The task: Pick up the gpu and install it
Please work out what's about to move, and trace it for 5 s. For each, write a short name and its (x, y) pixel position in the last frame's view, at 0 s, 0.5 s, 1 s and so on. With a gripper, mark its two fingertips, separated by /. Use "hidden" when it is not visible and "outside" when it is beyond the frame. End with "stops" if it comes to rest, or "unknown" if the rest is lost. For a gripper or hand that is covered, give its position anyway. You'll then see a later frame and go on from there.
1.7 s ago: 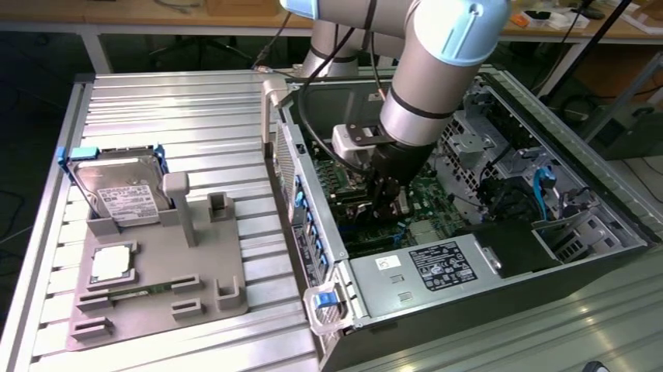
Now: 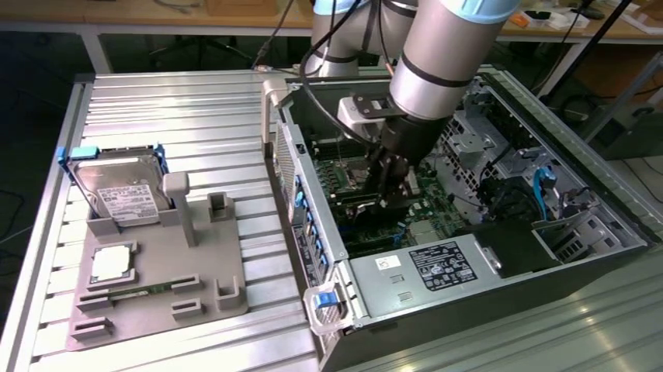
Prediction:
robot gripper: (395, 204)/(409, 193) (391, 204)/(408, 195) (390, 204)/(406, 195) (390, 204)/(406, 195) (390, 204)/(406, 195) (387, 207)/(403, 198) (384, 208)/(400, 200) (383, 204)/(400, 196) (374, 200)/(391, 193) (363, 195)/(380, 189) (356, 192)/(374, 185)

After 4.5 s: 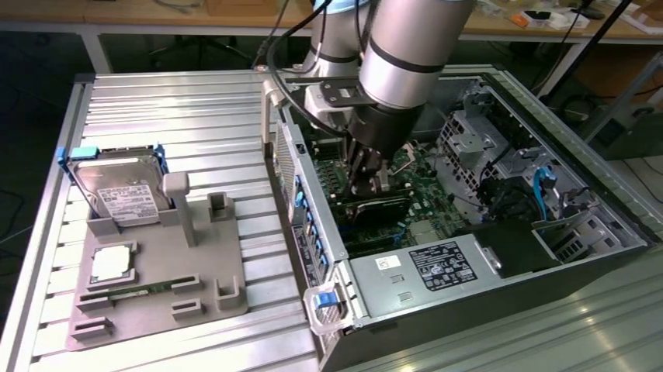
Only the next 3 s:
robot gripper: (363, 195)/(380, 189) (356, 192)/(374, 185) (348, 191)/(365, 184) (339, 191)/(356, 185) (335, 192)/(353, 186) (335, 191)/(352, 185) (337, 187)/(355, 181)

